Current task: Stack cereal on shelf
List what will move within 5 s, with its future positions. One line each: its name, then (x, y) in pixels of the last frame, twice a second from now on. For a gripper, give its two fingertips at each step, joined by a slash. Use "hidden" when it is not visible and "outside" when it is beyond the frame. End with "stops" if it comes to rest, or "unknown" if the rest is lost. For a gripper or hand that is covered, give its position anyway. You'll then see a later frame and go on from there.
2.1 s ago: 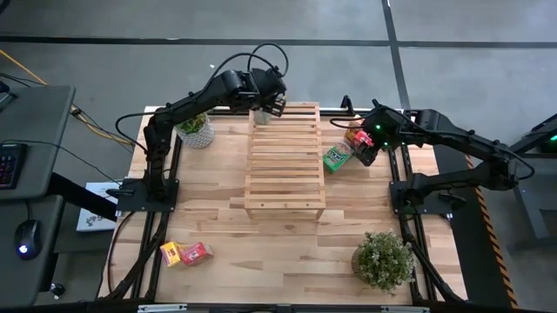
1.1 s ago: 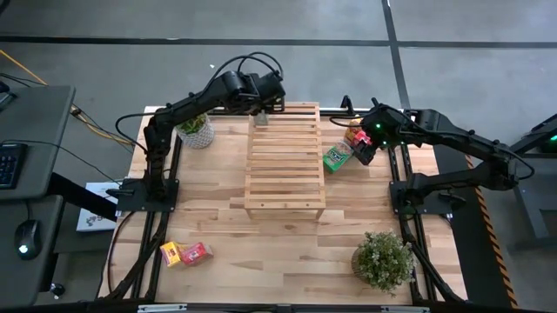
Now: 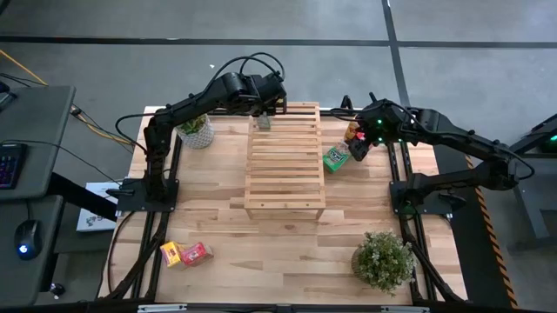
robot's left gripper: (256, 108)/(268, 108) (255, 107)/(268, 107) (253, 107)/(271, 108) (242, 94)/(260, 95) (221, 87)/(241, 95) (247, 115)/(248, 116) (253, 110)/(253, 110) (257, 115)/(257, 115) (248, 109)/(248, 109) (233, 96)/(233, 96) (238, 101)/(238, 101)
robot's right gripper: (346, 142)/(355, 131) (346, 142)/(355, 131) (346, 142)/(355, 131) (341, 140)/(350, 131) (300, 120)/(302, 119) (284, 118)/(284, 118) (277, 110)/(277, 110) (274, 107)/(274, 107) (288, 100)/(288, 100) (327, 109)/(327, 109) (357, 151)/(357, 151)

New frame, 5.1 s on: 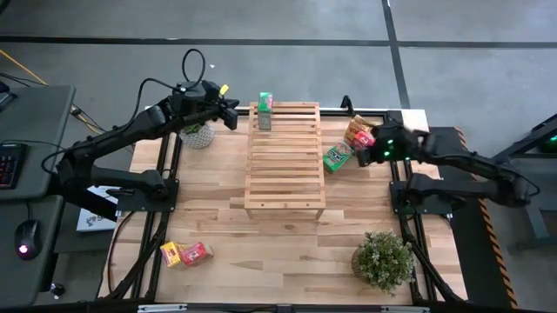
green cereal box: (338, 156) (338, 156) (338, 156) (338, 156) (338, 159) (340, 177) (342, 190) stops
robot's right gripper: (356, 154)/(356, 154) (342, 156)/(342, 156) (336, 161)/(336, 161) (335, 161)/(335, 161) (335, 163)/(335, 163) (336, 182)/(336, 182) (346, 208)/(346, 208) (352, 175)/(352, 175) (359, 169)/(359, 169) (360, 184)/(360, 184) (361, 204)/(361, 204)

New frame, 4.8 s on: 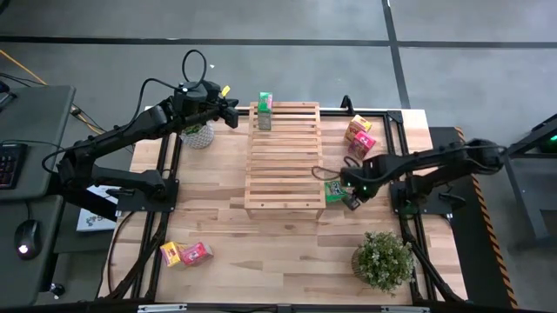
green cereal box: (339, 190) (339, 190) (339, 190) (339, 190) (345, 186) (350, 182) stops
robot's right gripper: (359, 199)/(359, 199) (355, 191)/(355, 191) (351, 182)/(351, 182) (354, 184)/(354, 184) (358, 183)/(358, 183) (358, 188)/(358, 188) (370, 222)/(370, 222) (362, 180)/(361, 178) (362, 181)/(358, 159) (367, 189)/(357, 170) (362, 185)/(350, 167)

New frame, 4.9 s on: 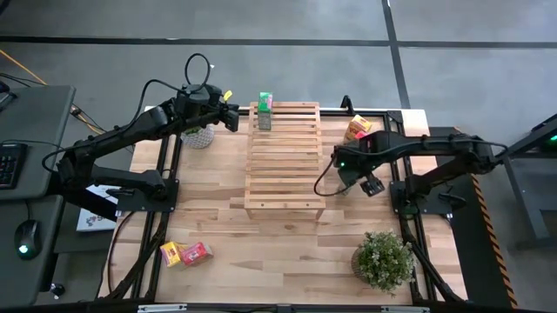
green cereal box: (350, 180) (350, 180) (350, 180) hidden (322, 123) (294, 116) (289, 118) (285, 119) stops
robot's left gripper: (238, 106)/(238, 106) (238, 106)/(238, 106) (238, 106)/(238, 106) (237, 99)/(237, 99) (221, 72)/(221, 72) (231, 76)/(231, 76) (232, 78)/(232, 78) (234, 80)/(234, 80) (233, 82)/(233, 82) (233, 85)/(233, 85) (234, 94)/(234, 94)
robot's right gripper: (360, 184)/(350, 165) (359, 187)/(347, 170) (360, 186)/(350, 172) (356, 177)/(354, 172) (332, 131)/(334, 119) (301, 131)/(302, 121) (289, 129)/(291, 118) (288, 127)/(290, 112) (290, 121)/(292, 105) (304, 116)/(308, 102) (308, 144)/(309, 143)

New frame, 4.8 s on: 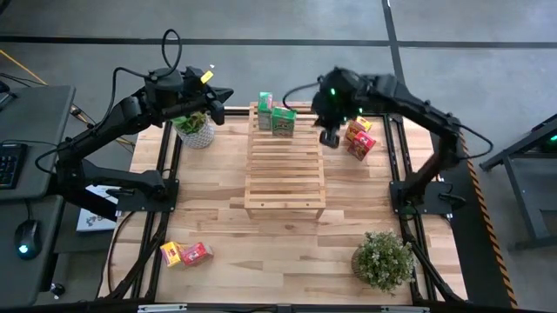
robot's left gripper: (232, 90)/(232, 90) (236, 96)/(236, 96) (239, 97)/(239, 97) (238, 96)/(238, 96) (238, 96)/(238, 96) (238, 96)/(238, 96) (238, 96)/(238, 96) (238, 96)/(238, 96) (238, 96)/(238, 96) (238, 96)/(238, 96) (239, 104)/(239, 104)
robot's right gripper: (316, 127)/(316, 125) (293, 146)/(293, 146) (290, 134)/(290, 134) (292, 120)/(292, 120) (295, 112)/(295, 112) (289, 145)/(289, 145) (288, 129)/(288, 129) (286, 127)/(286, 127) (284, 130)/(284, 130) (285, 130)/(285, 130) (334, 153)/(334, 152)

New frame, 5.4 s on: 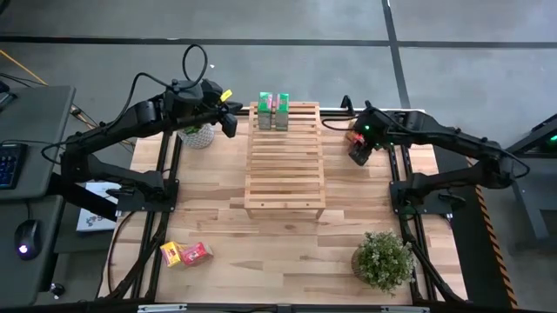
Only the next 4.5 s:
pink cereal box: (362, 145) (362, 145) (362, 145) (362, 145) (341, 138) (321, 132) (294, 138) (271, 145) stops
robot's right gripper: (354, 147)/(363, 138) (357, 147)/(371, 135) (358, 153)/(372, 142) (361, 153)/(368, 148) (365, 144)/(371, 140) (337, 133)/(340, 127) (290, 145)/(292, 137) (276, 150)/(278, 141) (274, 149)/(277, 135) (287, 139)/(289, 124)

